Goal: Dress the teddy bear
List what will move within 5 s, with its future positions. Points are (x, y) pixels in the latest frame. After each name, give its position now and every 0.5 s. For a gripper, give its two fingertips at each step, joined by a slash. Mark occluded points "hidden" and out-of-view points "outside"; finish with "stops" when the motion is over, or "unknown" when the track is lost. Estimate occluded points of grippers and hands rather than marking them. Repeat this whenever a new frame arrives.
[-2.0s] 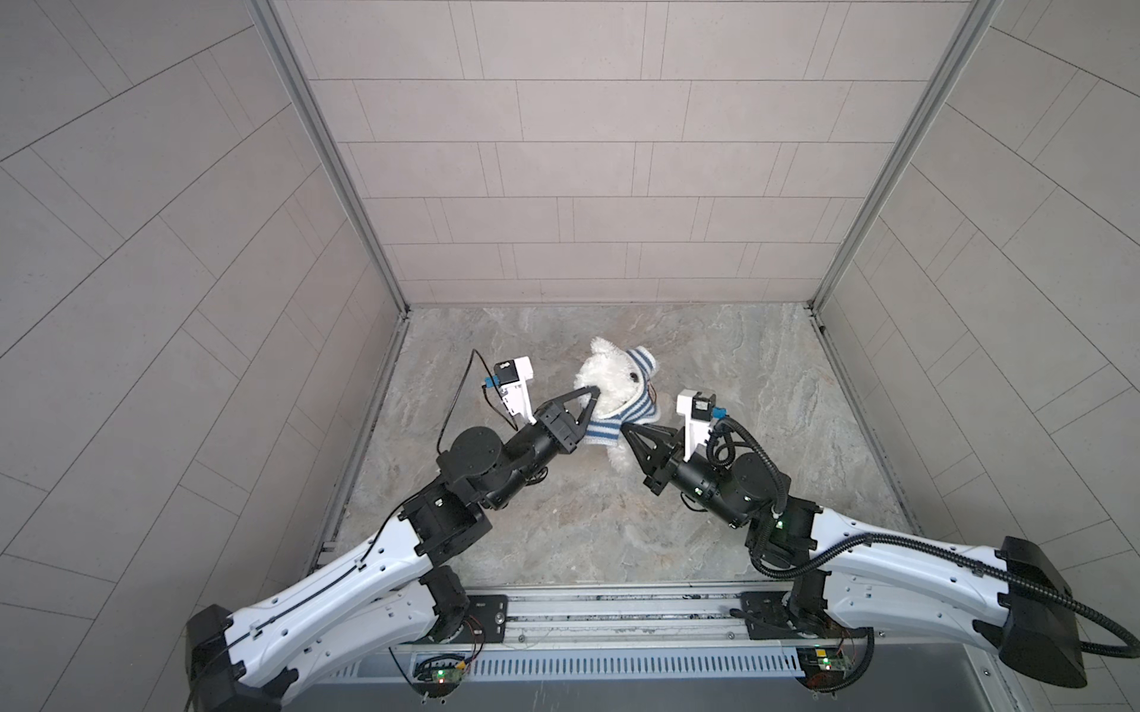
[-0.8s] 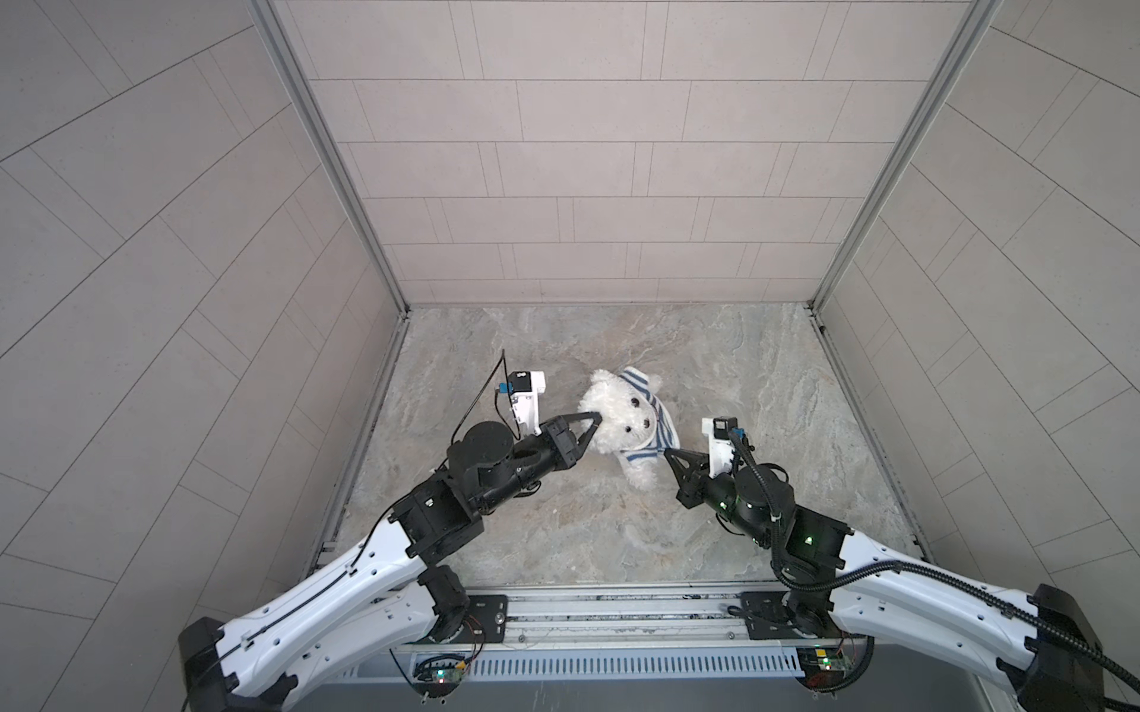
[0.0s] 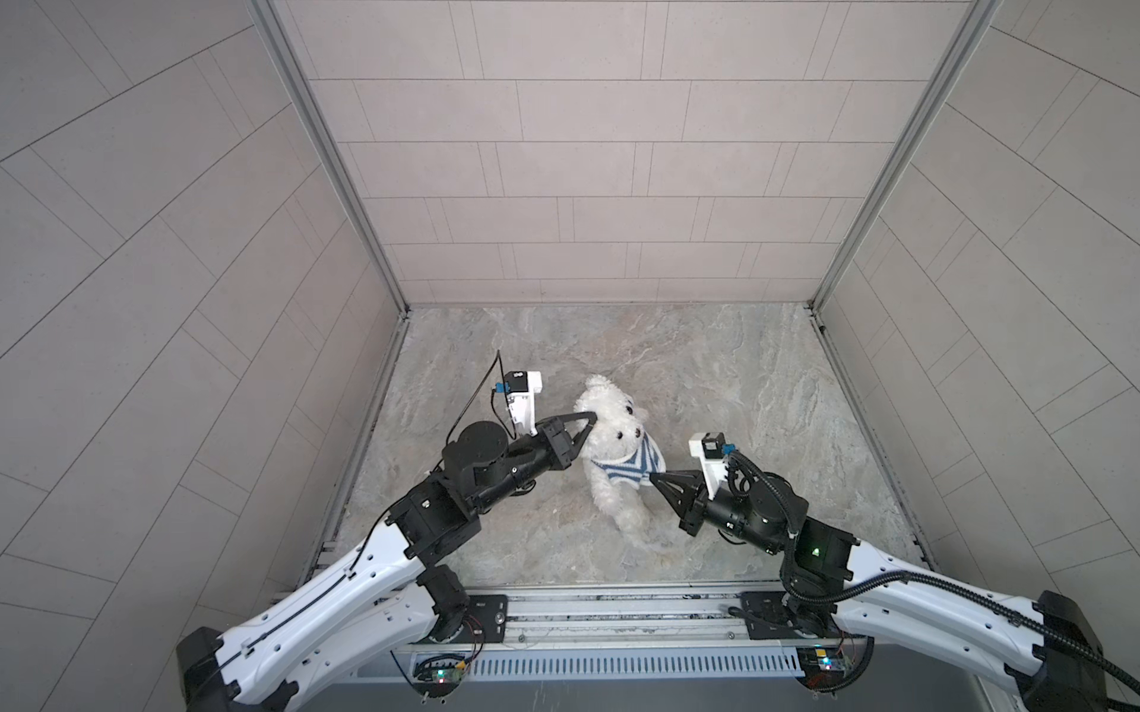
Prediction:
white teddy bear: (618, 450) (609, 441) (607, 439) (615, 426) (631, 411) (607, 465) (598, 474) (597, 471) (601, 468) stops
blue and white striped sweater: (629, 459) (609, 457) (607, 452) (617, 446) (635, 427) (594, 481) (583, 487) (581, 483) (584, 479) stops
left gripper: (595, 413)/(595, 418) (590, 409)/(591, 415) (587, 397)/(589, 402) (599, 388)/(601, 393) (610, 403)/(608, 409) (596, 453)/(593, 461) (596, 464)/(592, 473) (601, 465)/(602, 475) (590, 467)/(590, 477) (575, 469)/(573, 478) (582, 474)/(583, 489)
right gripper: (648, 477)/(652, 473) (613, 468)/(616, 463) (601, 471)/(605, 465) (624, 486)/(628, 477) (650, 497)/(658, 474) (629, 483)/(646, 459) (609, 481)/(626, 454) (618, 472)/(624, 458) (634, 472)/(638, 462) (649, 475)/(654, 466) (655, 475)/(660, 466)

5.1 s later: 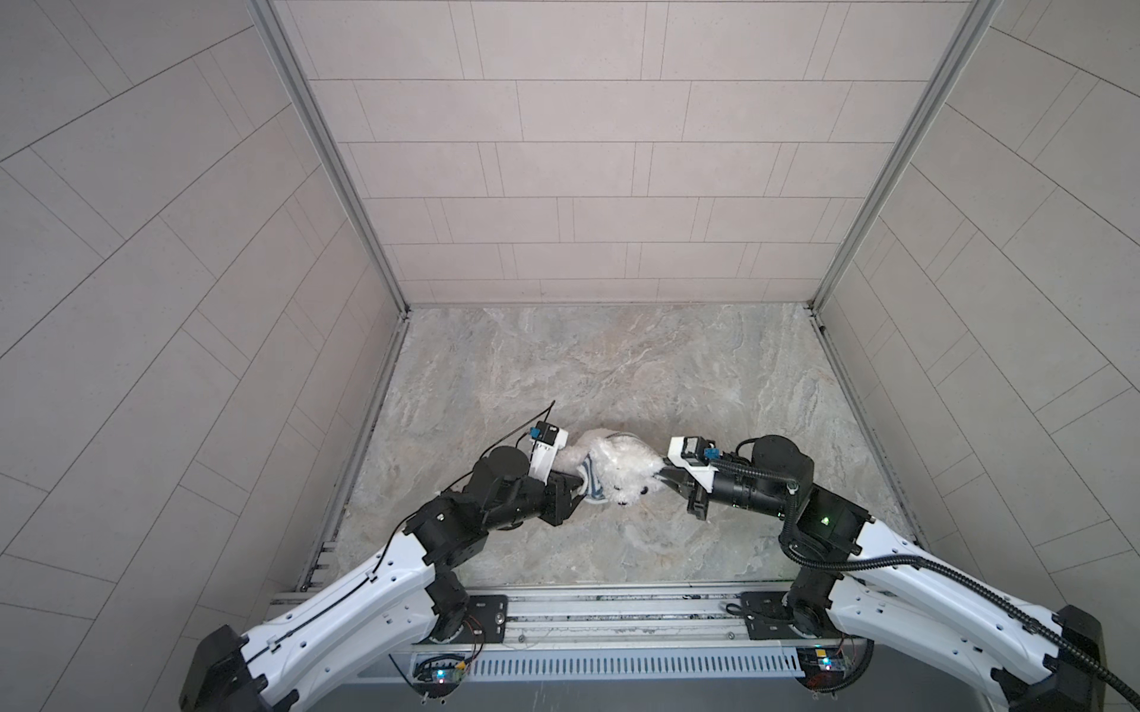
white teddy bear: (609, 466) (611, 465) (620, 468) (626, 474) (628, 475) (629, 472) (637, 447) (645, 422) (623, 440) (613, 463) (607, 470)
blue and white striped sweater: (593, 475) (593, 470) (589, 466) (588, 470) (588, 471) (588, 468) (602, 442) (616, 417) (615, 420) (593, 457) (584, 472)
left gripper: (584, 475)/(586, 491) (577, 465)/(577, 472) (566, 459)/(566, 465) (562, 466)/(562, 471) (564, 472)/(564, 478) (566, 472)/(566, 481) (569, 460)/(569, 468) (572, 449)/(572, 456) (606, 443)/(606, 450) (590, 440)/(615, 473) (604, 443)/(623, 472)
right gripper: (655, 475)/(661, 466) (659, 477)/(664, 470) (668, 481)/(672, 474) (674, 485)/(678, 475) (674, 483)/(680, 473) (673, 477)/(680, 468) (672, 454)/(679, 446) (672, 431)/(677, 424) (648, 461)/(654, 452) (648, 465)/(652, 457) (639, 466)/(643, 457)

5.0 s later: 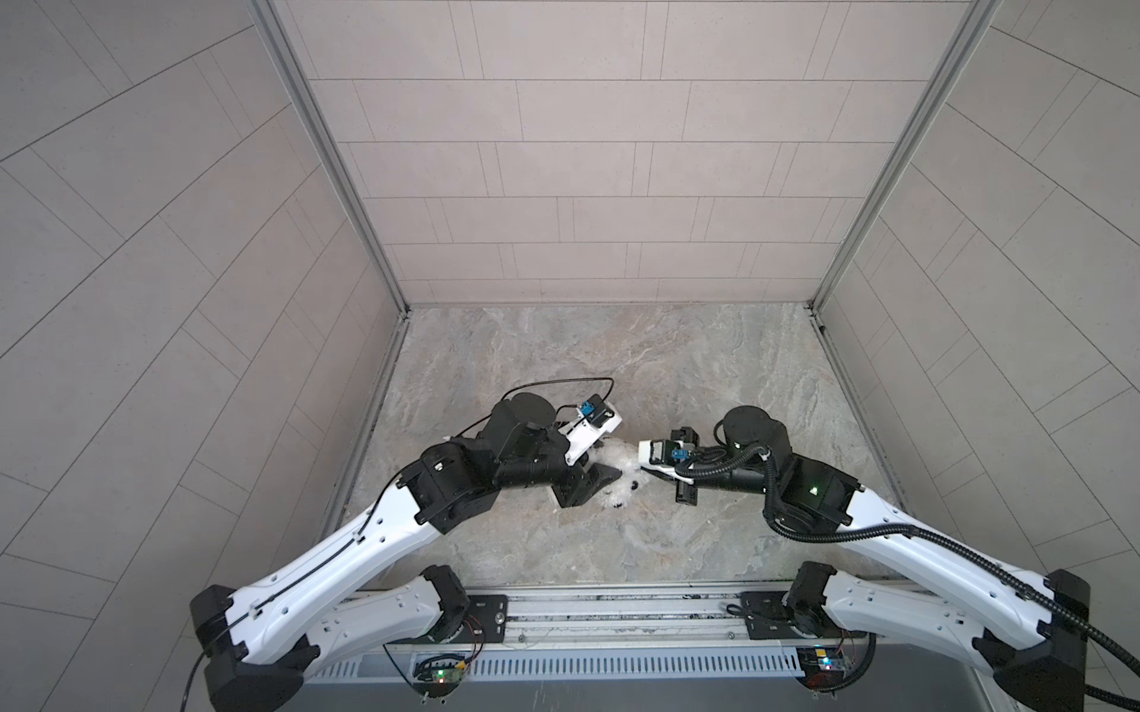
white teddy bear: (607, 470) (603, 468) (606, 441) (607, 432) (605, 437) (602, 442) (603, 445) (608, 446) (616, 456) (614, 457) (606, 455)
blue and white striped sweater: (584, 472) (583, 480) (596, 463) (602, 456) (599, 460) (595, 465) (598, 466) (610, 465) (644, 465) (646, 466) (635, 464)
left gripper: (604, 443)/(623, 472) (599, 446)/(601, 455) (582, 421)/(583, 428) (576, 414)/(576, 420) (573, 421)/(573, 426) (572, 424)/(572, 430) (572, 428)/(572, 433) (573, 433)/(573, 439) (575, 451)/(575, 456) stops
right gripper: (639, 466)/(643, 457) (633, 462)/(639, 454) (636, 457)/(642, 448) (637, 452)/(643, 440) (638, 460)/(645, 451) (626, 464)/(635, 451) (628, 460)/(637, 448) (643, 450)/(648, 445) (678, 448)/(683, 444) stops

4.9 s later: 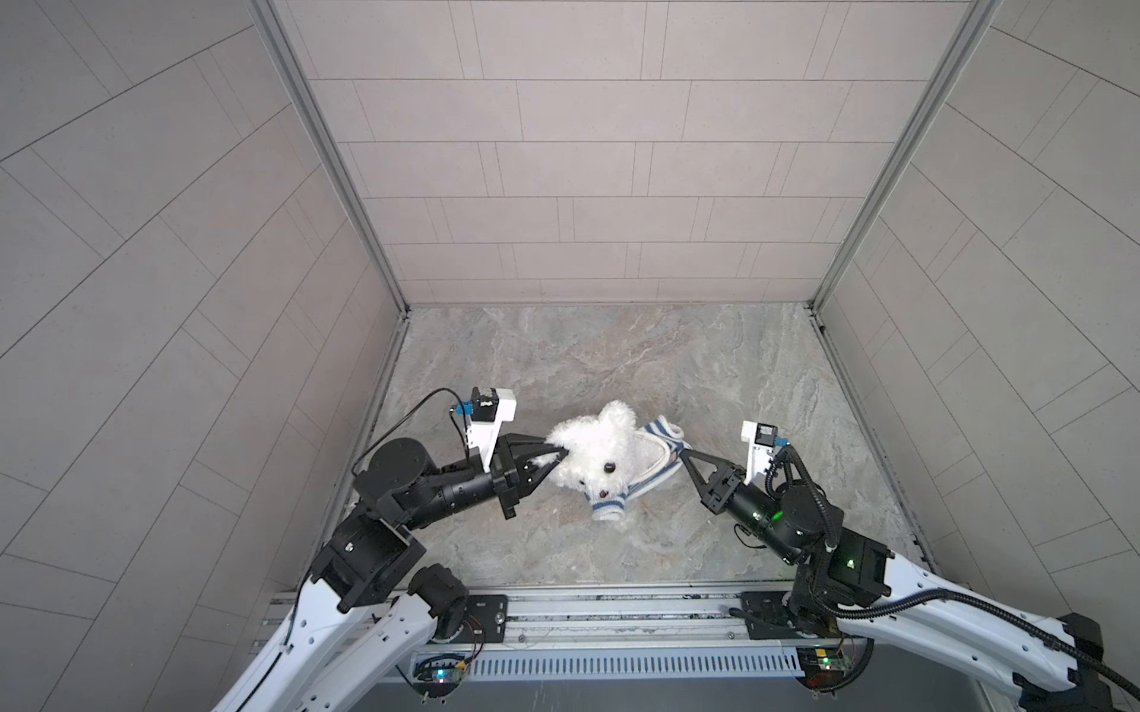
white teddy bear: (611, 456) (587, 452) (563, 449) (570, 472) (577, 486) (577, 486) (577, 486) (577, 486) (588, 479) (598, 488) (598, 488)
blue and white striped sweater: (643, 466) (601, 454) (559, 441) (566, 469) (572, 486) (572, 486) (572, 486) (572, 486) (574, 477) (588, 481) (586, 484)
left gripper: (568, 449)/(568, 454) (572, 443)/(582, 458) (575, 438)/(595, 463) (590, 463)/(617, 485) (585, 452)/(605, 465) (582, 460)/(593, 474) (586, 463)/(593, 475) (586, 465)/(593, 475) (556, 454)/(559, 463) (572, 472)/(577, 481) (573, 459)/(578, 469)
right gripper: (679, 454)/(684, 449) (684, 448)/(701, 441) (689, 441)/(718, 433) (679, 465)/(707, 458) (654, 484)/(679, 476) (623, 497)/(648, 485) (616, 498)/(639, 486) (623, 495)/(639, 484) (634, 490)/(647, 479) (643, 514)/(652, 493) (644, 516)/(653, 497)

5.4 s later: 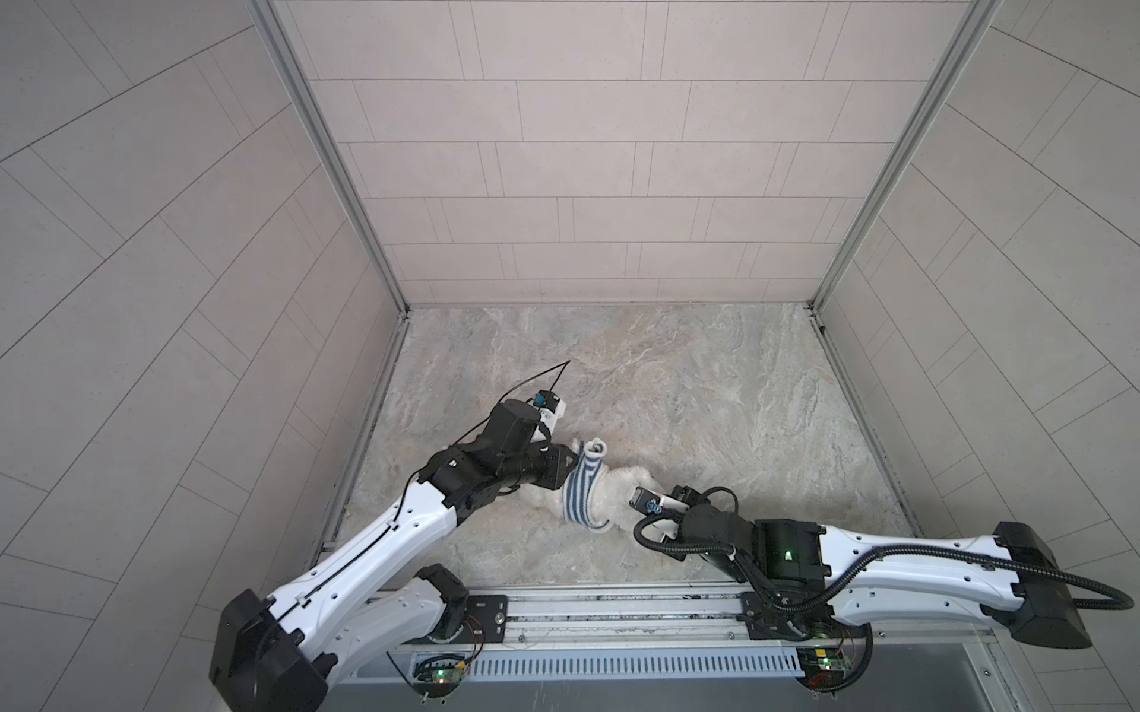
white teddy bear: (598, 488) (597, 488) (599, 489) (600, 491) (604, 477) (610, 453) (617, 428) stops
blue and white striped sweater: (584, 486) (579, 483) (575, 481) (573, 481) (578, 467) (587, 445) (597, 423) stops
left gripper: (574, 449)/(579, 459) (562, 445)/(566, 453) (555, 443)/(558, 449) (553, 444)/(555, 450) (556, 445)/(557, 450) (562, 445)/(563, 450) (569, 445)/(569, 450) (577, 432)/(577, 438) (576, 422)/(576, 428) (562, 416)/(562, 421) (558, 413)/(558, 418)
right gripper: (645, 518)/(654, 500) (650, 519)/(659, 501) (651, 523)/(661, 504) (650, 527)/(661, 508) (651, 510)/(662, 493) (652, 478)/(663, 466) (653, 446)/(664, 440) stops

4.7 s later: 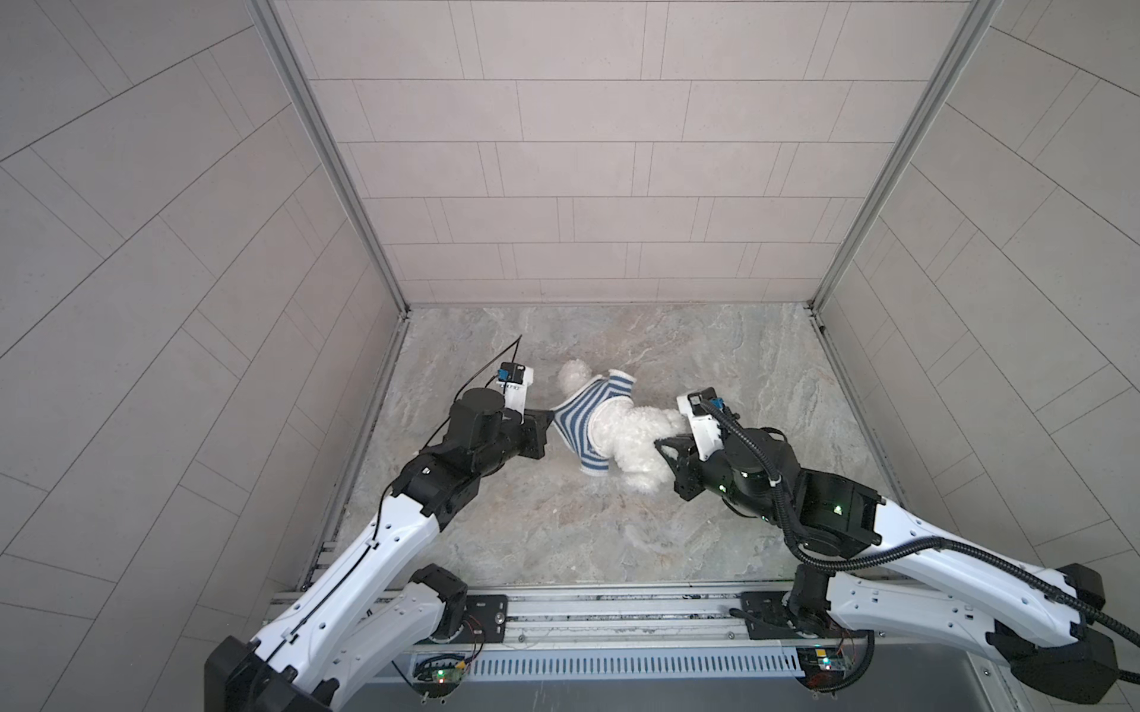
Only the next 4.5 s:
white teddy bear: (616, 425) (622, 425) (627, 427) (634, 417) (643, 404) (641, 406) (641, 406) (639, 425) (635, 501) (632, 506)
blue and white striped sweater: (588, 418) (593, 418) (602, 418) (611, 406) (618, 390) (616, 392) (616, 392) (615, 419) (619, 521) (602, 520)
left gripper: (554, 413)/(554, 418) (561, 413)/(561, 418) (577, 415)/(577, 422) (552, 424)/(590, 452) (597, 454)/(638, 493) (627, 441)/(654, 470) (636, 440)/(657, 460) (628, 442)/(641, 457) (621, 455)/(632, 462) (613, 473)/(622, 482)
right gripper: (654, 443)/(664, 436) (654, 443)/(664, 436) (657, 441)/(668, 436) (668, 431)/(679, 425) (672, 418)/(682, 415) (668, 418)/(679, 415) (669, 418)/(680, 414) (669, 421)/(681, 416) (666, 456)/(685, 432) (643, 493)/(652, 452)

